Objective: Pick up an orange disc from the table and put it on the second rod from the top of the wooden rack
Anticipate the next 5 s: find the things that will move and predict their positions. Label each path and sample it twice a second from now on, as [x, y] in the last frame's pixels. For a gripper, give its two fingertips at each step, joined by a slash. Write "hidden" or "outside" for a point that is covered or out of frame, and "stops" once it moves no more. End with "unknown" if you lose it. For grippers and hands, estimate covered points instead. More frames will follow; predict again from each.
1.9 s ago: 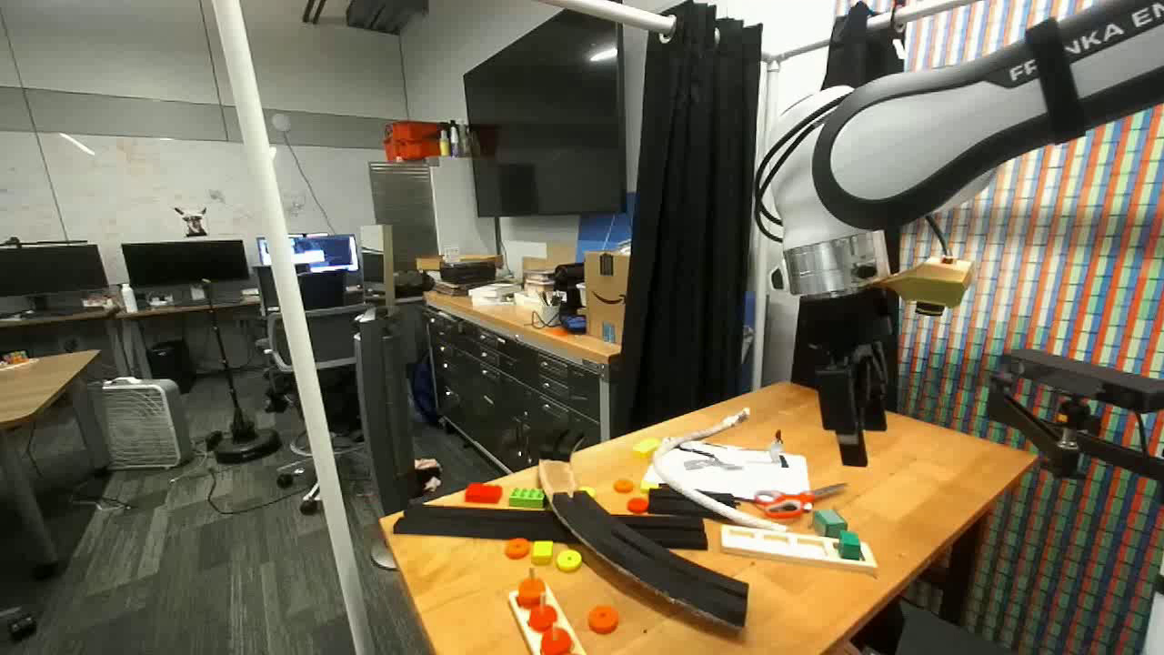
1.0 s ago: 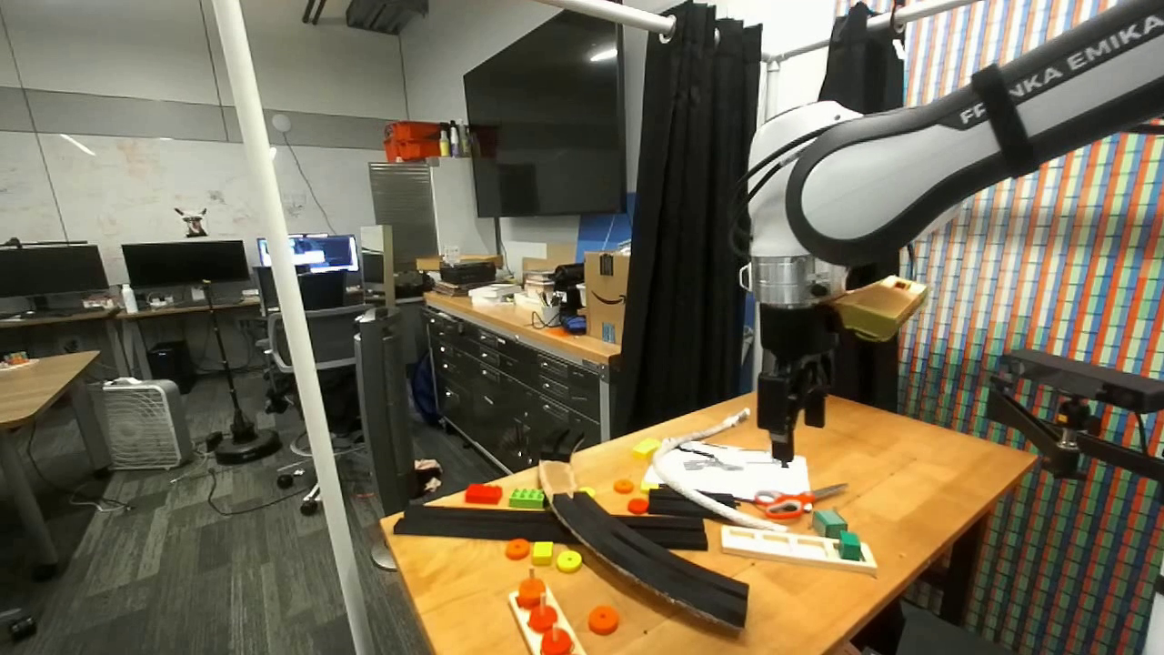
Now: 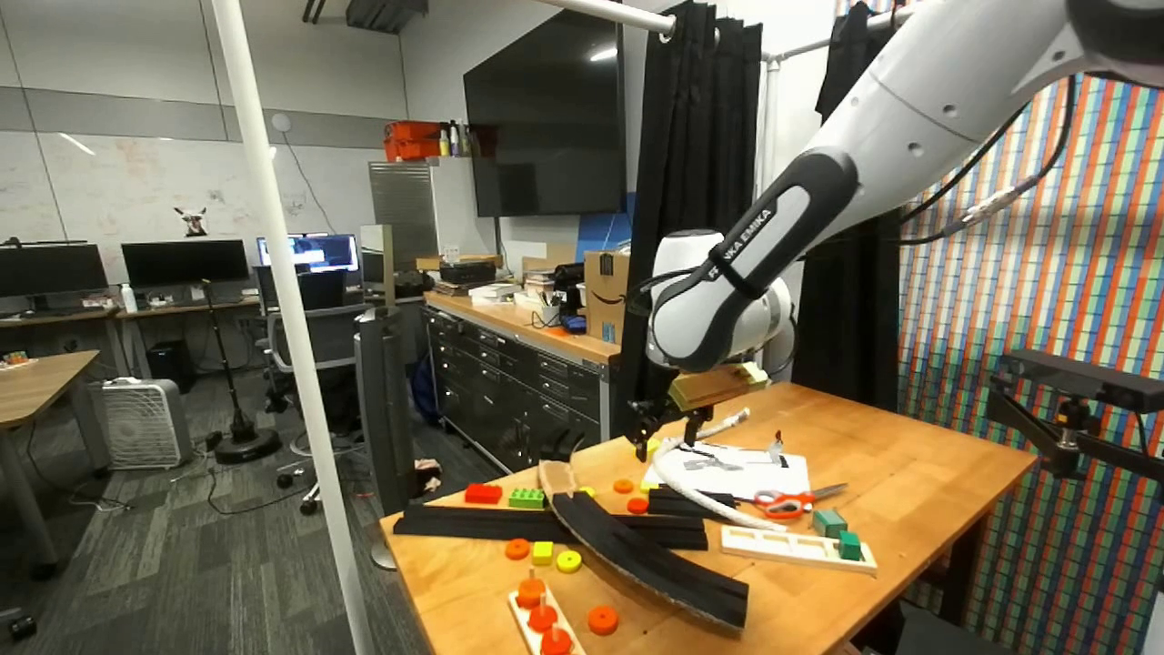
orange disc: [622, 486] [622, 486] [622, 486] [622, 486] [622, 486] [622, 486] [622, 486] [622, 486] [621, 486] [613, 483] [591, 473]
gripper: [689, 444]/[644, 459] [658, 450]/[613, 458] [644, 461]/[602, 468] [642, 471]/[600, 478] [636, 481]/[596, 486] [635, 477]/[595, 483] [637, 479]/[598, 485] [641, 481]/[601, 487] [635, 484]/[609, 488] [626, 483]/[609, 486] [603, 458]/[585, 463]

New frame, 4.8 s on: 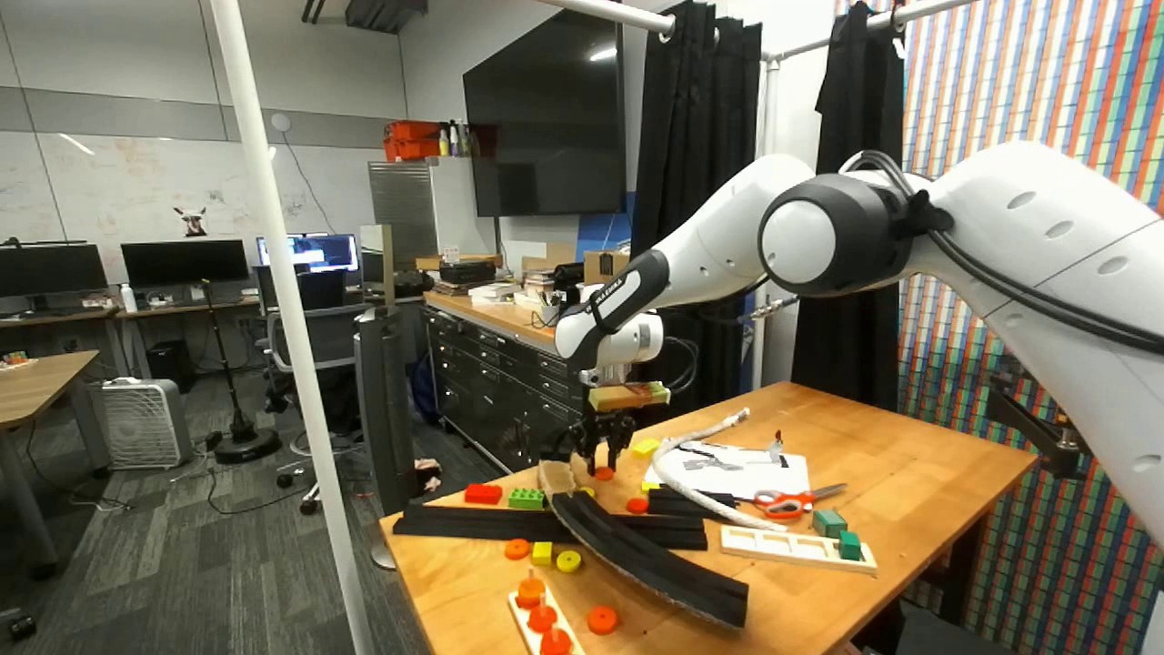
orange disc: [602, 473] [575, 473] [555, 501] [548, 540] [546, 567] [545, 585] stops
gripper: [613, 471]/[596, 475] [584, 454]/[567, 462] [554, 493]/[540, 506] [548, 531]/[538, 548] [541, 559]/[533, 578] [538, 575]/[531, 596] [541, 580]/[534, 601] [544, 582]/[537, 603] [545, 582]/[538, 602] [538, 580]/[530, 600] [534, 579]/[526, 599]

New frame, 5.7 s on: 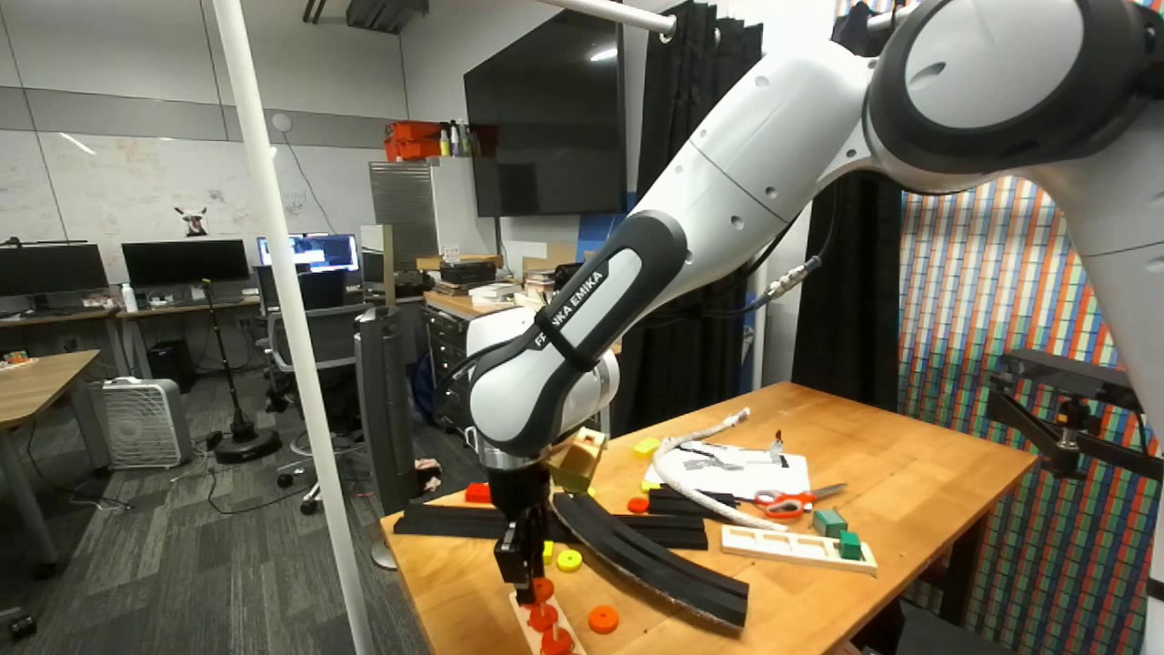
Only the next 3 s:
orange disc: [540, 589] [545, 594] [547, 602] [550, 611] stops
gripper: [536, 579]/[528, 599] [545, 584]/[536, 604] [553, 583]/[540, 613] [563, 558]/[538, 601] [598, 484]/[558, 521] [698, 454]/[645, 480] [738, 445]/[688, 472]

